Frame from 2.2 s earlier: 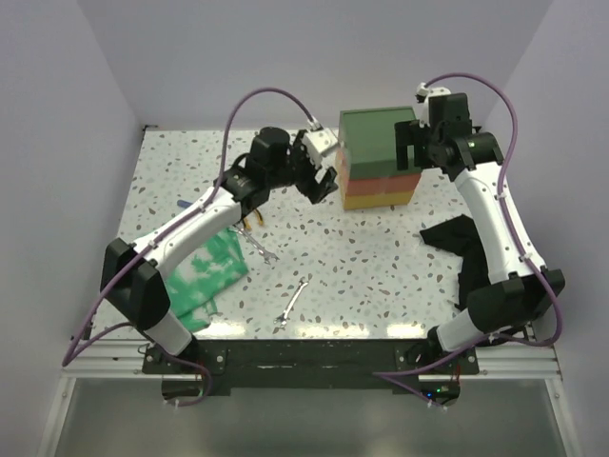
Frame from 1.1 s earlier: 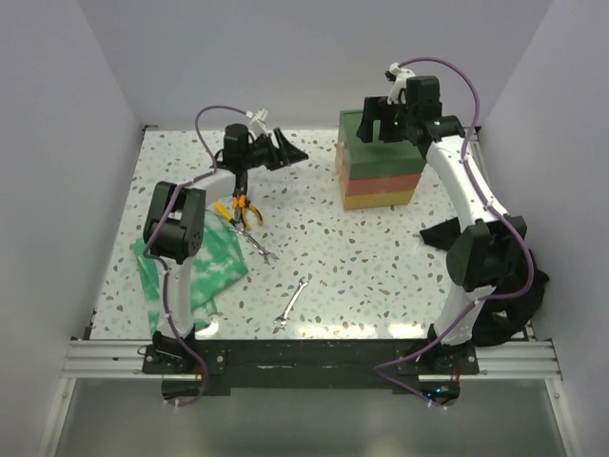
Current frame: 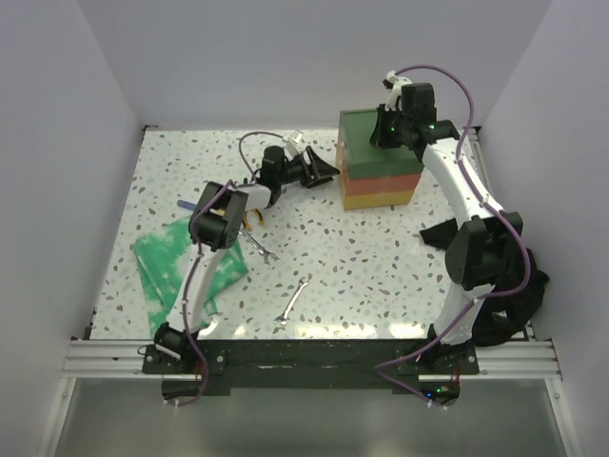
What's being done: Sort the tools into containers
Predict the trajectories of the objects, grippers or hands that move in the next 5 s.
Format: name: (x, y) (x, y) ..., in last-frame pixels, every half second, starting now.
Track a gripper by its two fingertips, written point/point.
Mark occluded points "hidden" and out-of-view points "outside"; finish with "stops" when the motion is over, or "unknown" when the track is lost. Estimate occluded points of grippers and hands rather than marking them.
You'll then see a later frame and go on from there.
yellow drawer: (376, 178) (376, 178) (376, 178) (377, 178) (363, 178) (343, 178) (330, 179) stops
robot's left gripper: (332, 178)/(339, 172) (336, 178)/(340, 175) (338, 181)/(340, 179) (340, 177)/(341, 176) (331, 178)/(332, 178) (301, 178)/(303, 177) (279, 179)/(288, 174) (242, 158)/(256, 162) (211, 171)/(229, 174) (201, 162)/(220, 161) (196, 163)/(216, 163)
robot's right gripper: (373, 139)/(373, 139) (374, 138)/(374, 138) (375, 138)/(375, 138) (377, 138)/(377, 138) (377, 137)/(377, 137) (378, 135)/(378, 135) (378, 133)/(378, 133) (371, 132)/(384, 131) (342, 149)/(362, 138) (300, 236)/(299, 216) (308, 280)/(303, 271)

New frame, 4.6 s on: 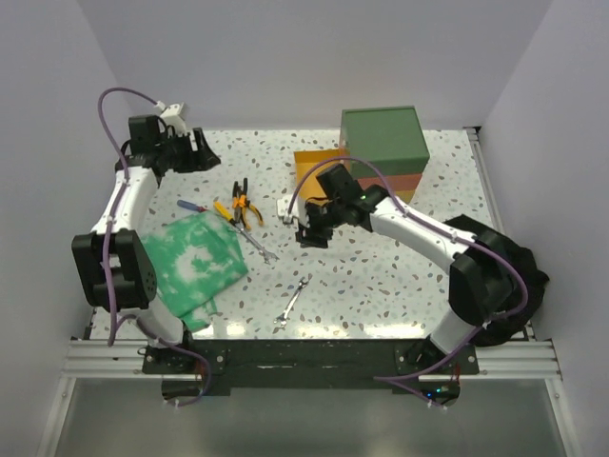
small silver wrench: (292, 302) (292, 302) (292, 302) (288, 302) (280, 300) (280, 296) (280, 293) (279, 287) (278, 263) (293, 205) (315, 163)
robot's left gripper: (200, 162)/(219, 160) (196, 164)/(216, 164) (200, 179)/(219, 178) (203, 188)/(222, 187) (241, 224)/(252, 226) (266, 255)/(272, 261) (278, 270)/(282, 276) (283, 279)/(285, 281) (284, 282)/(284, 283) (294, 187)/(294, 187) (320, 162)/(321, 162)
robot's right gripper: (300, 246)/(298, 228) (308, 280)/(303, 271) (310, 285)/(305, 277) (304, 289)/(302, 285) (298, 284)/(298, 284) (302, 283)/(302, 283) (303, 282)/(303, 282) (302, 273)/(302, 273) (306, 271)/(305, 263) (326, 208)/(334, 193) (339, 197)/(351, 185)

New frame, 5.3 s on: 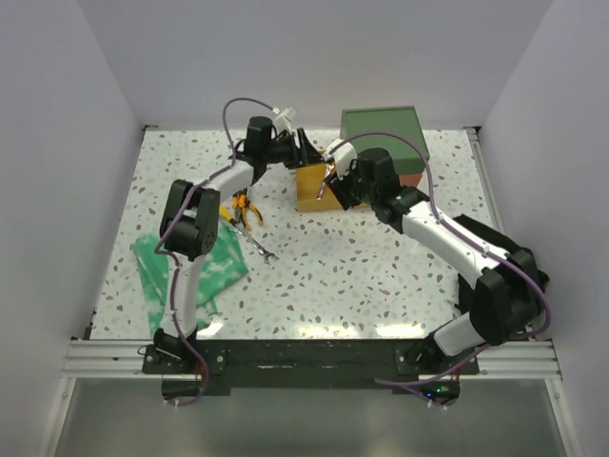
large silver wrench: (255, 244) (255, 244) hidden hidden (281, 261) (283, 263) (279, 268) (272, 276) (271, 273) (269, 274) (280, 267)
robot's left gripper: (316, 161)/(325, 159) (226, 136)/(240, 133) (188, 165)/(209, 164) (186, 174)/(207, 173) (203, 197)/(220, 194) (217, 209)/(232, 205) (218, 210)/(232, 205) (233, 238)/(246, 230) (238, 235)/(251, 228) (237, 231)/(250, 225) (242, 237)/(255, 231)
robot's right gripper: (334, 191)/(346, 179) (279, 229)/(286, 214) (249, 254)/(257, 240) (257, 254)/(261, 249) (289, 273)/(295, 265) (301, 274)/(307, 264) (305, 278)/(307, 274) (299, 271)/(300, 270) (297, 271)/(303, 263) (292, 270)/(293, 269) (307, 270)/(307, 269)

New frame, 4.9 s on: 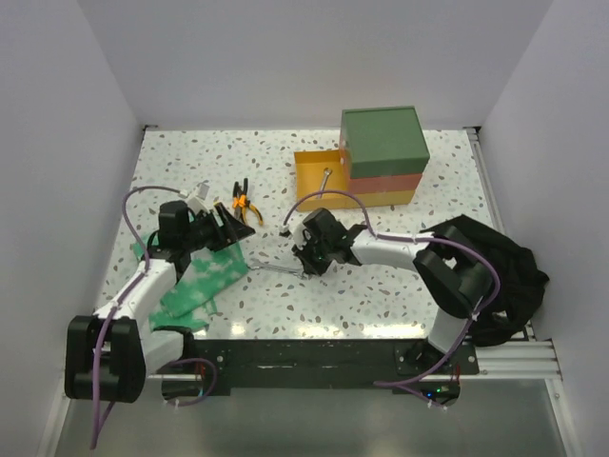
green-topped drawer cabinet: (383, 157) (383, 157) (383, 157) (383, 157) (383, 157) (383, 157) (383, 157) (384, 157) (387, 156) (373, 157) (363, 158)
yellow drawer: (329, 179) (329, 179) (329, 179) (329, 179) (329, 179) (329, 179) (329, 179) (329, 179) (331, 178) (344, 178) (355, 179)
red drawer: (381, 163) (381, 163) (381, 163) (381, 163) (381, 163) (381, 163) (381, 163) (381, 163) (384, 162) (371, 163) (360, 164)
large silver wrench: (279, 268) (289, 260) (291, 256) (293, 250) (285, 224) (304, 166) (317, 178) (319, 183) (321, 182) (332, 183) hidden
robot's left gripper: (241, 237)/(253, 230) (257, 245)/(269, 238) (271, 253)/(281, 244) (282, 237)/(282, 237) (274, 211)/(274, 211) (295, 144)/(295, 144) (304, 161)/(312, 157) (268, 143)/(268, 143) (293, 173)/(293, 173) (310, 180)/(310, 180) (321, 176)/(321, 176)
robot's right gripper: (305, 270)/(305, 269) (317, 267)/(317, 267) (314, 268)/(315, 268) (312, 265)/(312, 265) (321, 216)/(327, 212) (342, 195)/(349, 192) (342, 145)/(351, 142) (406, 112)/(406, 112) (428, 113)/(428, 113) (411, 127)/(411, 127) (398, 128)/(398, 128)

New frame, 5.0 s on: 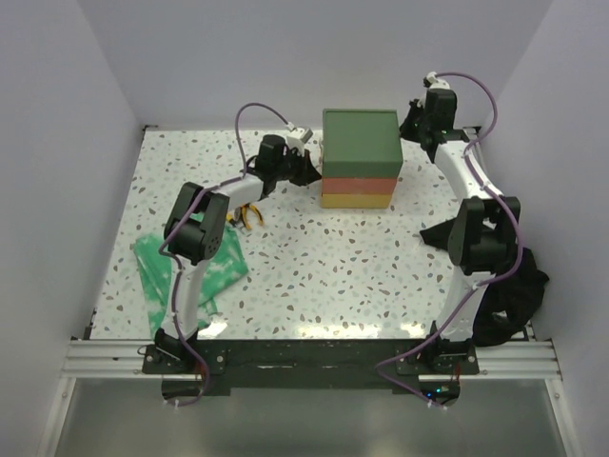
red drawer: (359, 164) (358, 163) (357, 164) (357, 164) (357, 164) (357, 164) (346, 164) (323, 165) stops
robot's left gripper: (321, 176)/(321, 176) (319, 186)/(319, 186) (284, 149)/(292, 151) (304, 157)/(308, 155) (317, 159)/(320, 157) (319, 161)/(320, 160) (310, 161)/(311, 161) (282, 167)/(283, 166) (267, 160)/(274, 159) (225, 172)/(240, 175) (213, 183)/(227, 184)
robot's right gripper: (398, 128)/(398, 128) (400, 125)/(401, 125) (381, 112)/(397, 109) (363, 123)/(377, 120) (356, 127)/(369, 124) (357, 127)/(369, 124) (358, 126)/(370, 123) (364, 124)/(374, 122) stops

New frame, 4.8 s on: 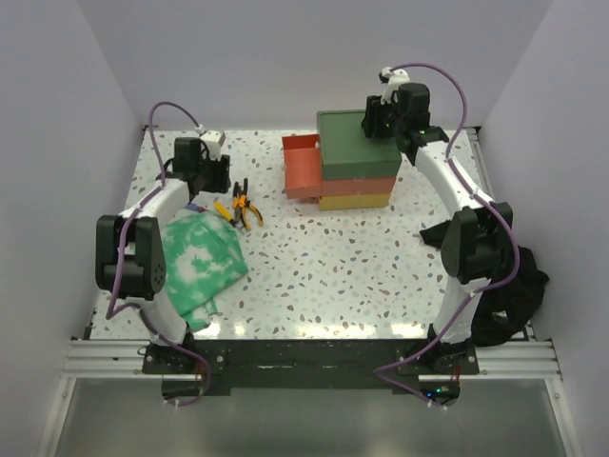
yellow-handled screwdriver: (228, 216) (228, 216) (228, 216) (230, 211) (252, 164) (293, 144) (311, 168) (318, 166) (300, 168) (290, 167) (288, 167)
green tie-dye cloth: (188, 269) (188, 269) (188, 269) (188, 269) (188, 269) (188, 269) (188, 269) (188, 269) (175, 271) (167, 271) (166, 271)
robot's left gripper: (213, 181)/(229, 184) (217, 191)/(231, 192) (220, 205)/(234, 206) (227, 207)/(232, 207) (244, 163)/(245, 163) (294, 136)/(295, 136) (280, 133)/(287, 132) (222, 196)/(222, 196) (189, 244)/(189, 244) (194, 188)/(202, 191) (196, 186)/(209, 181)
robot's right gripper: (363, 124)/(377, 121) (365, 132)/(381, 128) (365, 133)/(381, 129) (366, 136)/(383, 132) (369, 139)/(386, 134) stops

